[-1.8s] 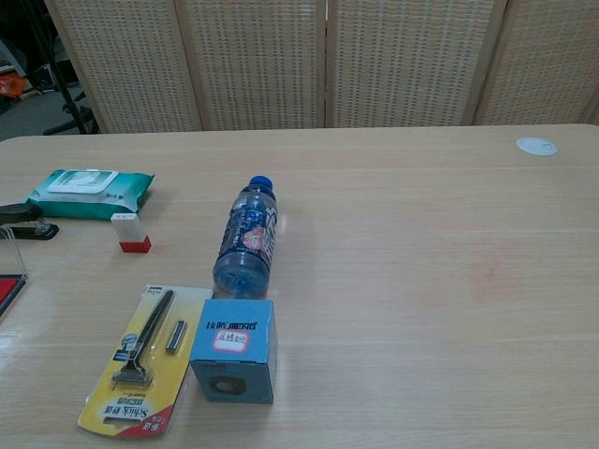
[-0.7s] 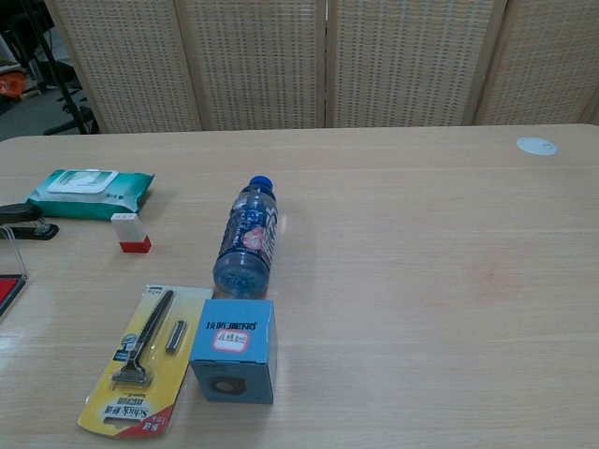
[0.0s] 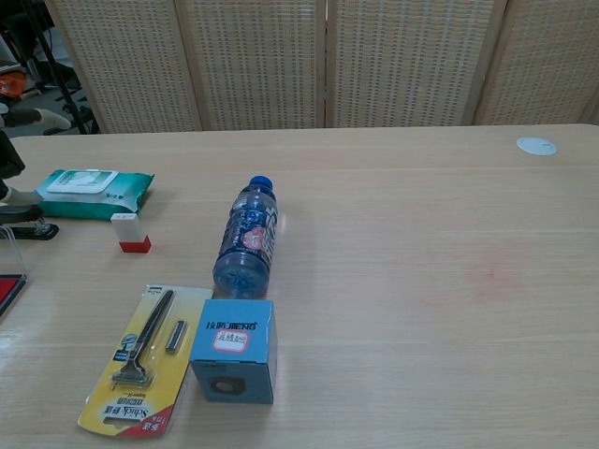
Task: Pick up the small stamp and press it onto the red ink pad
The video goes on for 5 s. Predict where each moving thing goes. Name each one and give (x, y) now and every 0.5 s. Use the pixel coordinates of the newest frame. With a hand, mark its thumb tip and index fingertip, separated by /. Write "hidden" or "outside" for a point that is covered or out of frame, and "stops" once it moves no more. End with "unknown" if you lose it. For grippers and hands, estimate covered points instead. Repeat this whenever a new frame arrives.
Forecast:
small white and red stamp: (131, 233) (131, 233) (131, 233) (131, 233) (131, 233) (131, 233) (132, 231) (129, 216) (40, 204) hidden hidden
robot hand: (41, 198)/(69, 126) (84, 232)/(108, 190) (103, 227)/(119, 198) (119, 223)/(128, 206) (122, 224)/(128, 213) (126, 225)/(131, 215) (128, 225)/(133, 216) (124, 211)/(129, 201) (29, 196)/(37, 186) outside outside

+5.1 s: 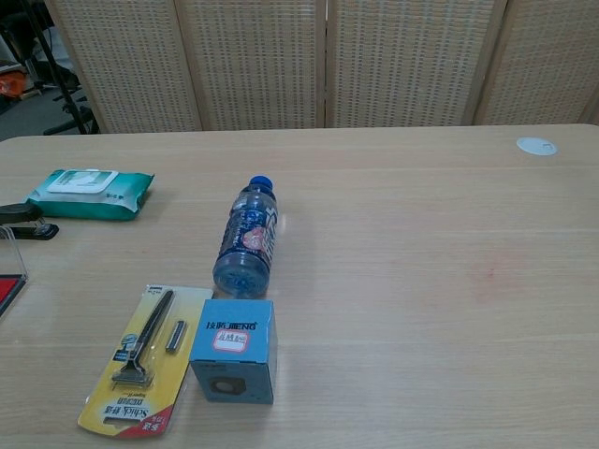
small white and red stamp: hidden hidden hidden hidden hidden hidden hidden (35, 227) (59, 255) (68, 266) (66, 267)
robot hand: outside outside outside outside outside outside outside (23, 221)/(33, 210) (50, 248)/(58, 238) (60, 259)/(67, 249) (60, 261)/(66, 250)

